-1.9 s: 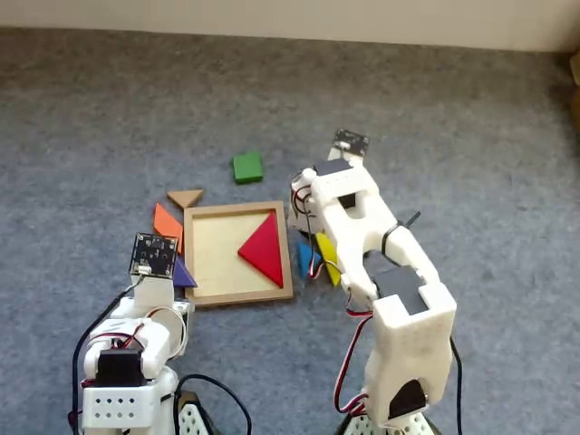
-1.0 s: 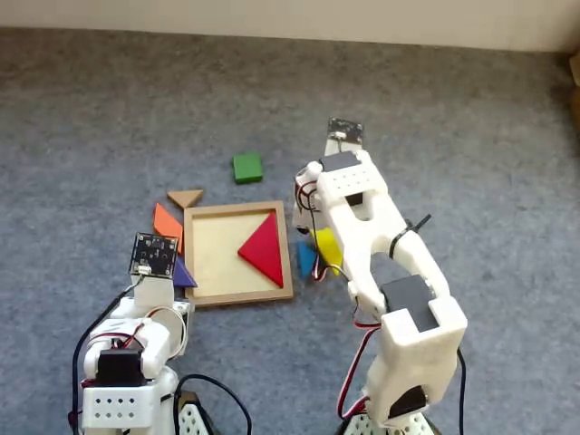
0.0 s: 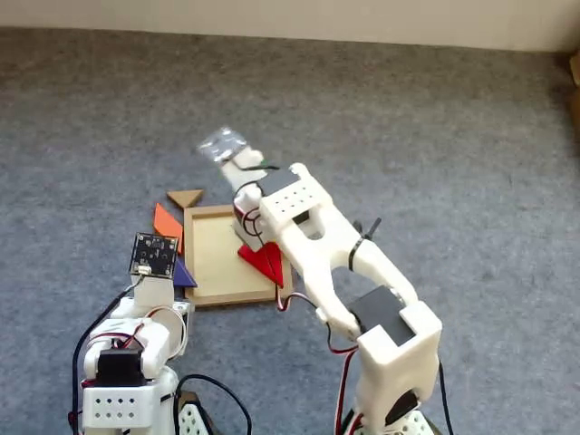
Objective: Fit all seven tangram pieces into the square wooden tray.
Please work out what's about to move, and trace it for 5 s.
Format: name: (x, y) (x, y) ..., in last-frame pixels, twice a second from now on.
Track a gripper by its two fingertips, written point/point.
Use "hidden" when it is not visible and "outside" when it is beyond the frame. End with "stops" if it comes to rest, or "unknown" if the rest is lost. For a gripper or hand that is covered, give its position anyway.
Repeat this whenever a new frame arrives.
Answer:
right gripper: (274, 248)/(297, 227) (260, 247)/(271, 219) (252, 249)/(256, 221) (247, 251)/(247, 221) (247, 252)/(248, 220) (257, 247)/(262, 218) (273, 242)/(288, 218) (274, 236)/(295, 217) (267, 225)/(286, 209) (276, 220)/(298, 205) (294, 225)/(320, 214)

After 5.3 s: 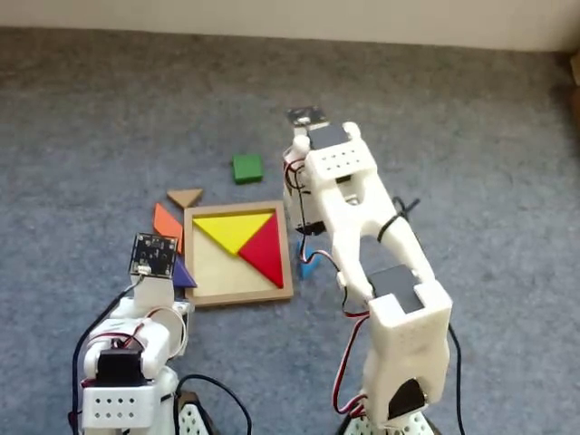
right gripper: (309, 234)/(336, 227) (300, 237)/(332, 232) (301, 258)/(329, 252) (301, 268)/(324, 262) (296, 258)/(318, 255) (295, 256)/(315, 253) (297, 256)/(317, 254) (300, 257)/(320, 254) (296, 263)/(314, 255) (281, 273)/(296, 261) (266, 283)/(277, 268)

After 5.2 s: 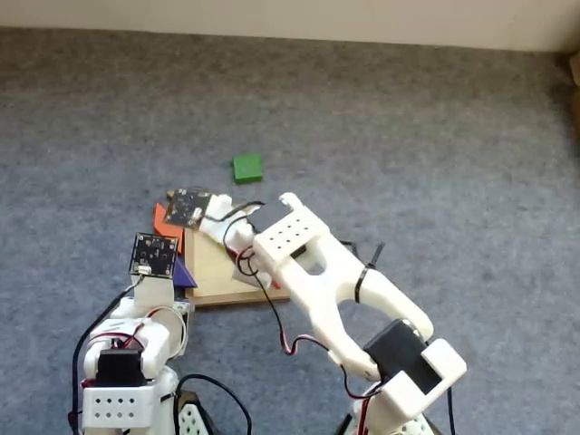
blue small triangle: hidden (242, 283) (241, 283) hidden hidden (222, 276) stops
right gripper: (260, 287)/(270, 270) (247, 286)/(256, 269) (245, 288)/(257, 272) (239, 290)/(253, 275) (232, 288)/(246, 273) (253, 290)/(266, 275) (262, 299)/(275, 284) (260, 296)/(273, 281) (260, 288)/(274, 275) (260, 281)/(275, 269) (273, 267)/(289, 256)

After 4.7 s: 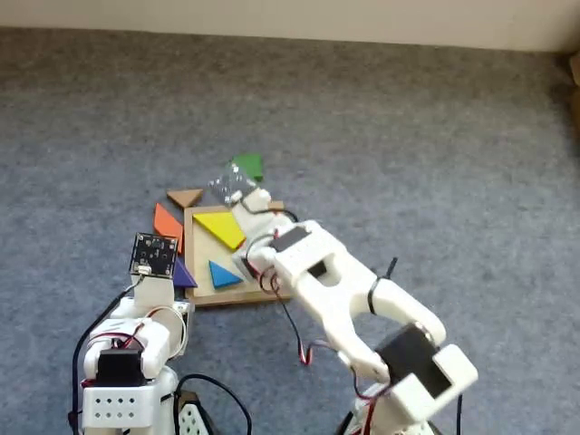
yellow large triangle: (234, 226) (234, 226) (234, 226) (234, 226) (234, 226) (234, 226) (234, 226) (244, 220) (255, 212) (264, 207) (272, 201)
blue small triangle: (222, 276) (222, 276) (222, 276) (222, 276) (222, 276) (222, 276) (222, 276) (235, 270) (250, 263) (261, 257) (272, 251)
red large triangle: (265, 247) (265, 247) (265, 248) (265, 248) (265, 249) (265, 249) (265, 249) (277, 242) hidden hidden hidden
square wooden tray: (237, 254) (237, 254) (237, 254) (237, 254) (237, 254) (237, 254) (237, 254) (248, 247) (262, 240) (272, 234) (282, 229)
right gripper: (260, 278)/(275, 266) (282, 260)/(298, 250) (297, 247)/(313, 239) (280, 257)/(295, 249) (264, 267)/(278, 259) (262, 273)/(275, 265) (263, 277)/(276, 270) (278, 270)/(291, 264) (291, 261)/(304, 255) (296, 256)/(309, 251) (301, 252)/(314, 246)

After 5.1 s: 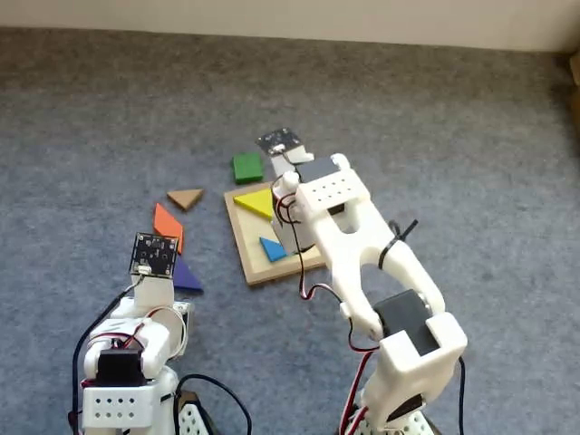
blue small triangle: (274, 250) (274, 250) (269, 250) (269, 249) (269, 249) (258, 253) (256, 254) (252, 244) (247, 231) (245, 223) (245, 223)
right gripper: (302, 251)/(314, 245) (296, 263)/(310, 256) (287, 244)/(300, 237) (283, 223)/(295, 217) (278, 243)/(291, 236) (267, 247)/(280, 241) (271, 245)/(284, 239) (265, 243)/(278, 236) (256, 240)/(268, 234) (255, 234)/(268, 227) (256, 211)/(275, 204)

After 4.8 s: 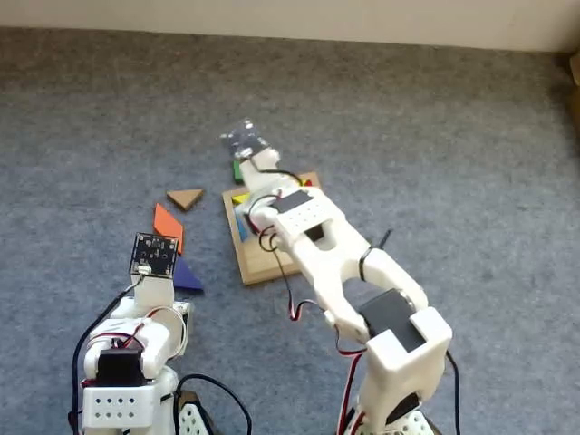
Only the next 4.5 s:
green square piece: (247, 168) (247, 168) hidden (200, 227) stops
right gripper: (262, 227)/(275, 220) (248, 187)/(275, 180) (240, 183)/(266, 176) (239, 184)/(259, 177) (247, 189)/(266, 181) (262, 189)/(288, 181) (281, 186)/(314, 178) (341, 217)/(382, 216) (362, 240)/(404, 243) (374, 259)/(417, 265)

